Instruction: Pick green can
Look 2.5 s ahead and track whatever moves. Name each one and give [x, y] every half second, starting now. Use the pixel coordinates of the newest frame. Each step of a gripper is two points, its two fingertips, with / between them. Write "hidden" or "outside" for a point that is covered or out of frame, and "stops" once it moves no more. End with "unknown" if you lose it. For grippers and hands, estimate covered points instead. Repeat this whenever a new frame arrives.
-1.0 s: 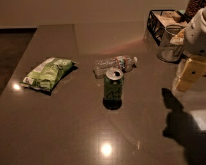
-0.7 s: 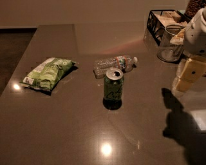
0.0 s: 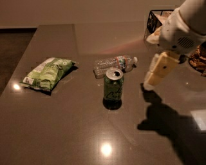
green soda can: [114, 85] [114, 85] [114, 85] [113, 85] [113, 86] [116, 78]
robot gripper: [148, 87]/[147, 40] [130, 93]/[130, 48] [118, 101]/[118, 58] [113, 100]/[113, 64] [108, 91]/[108, 72] [110, 80]/[111, 62]

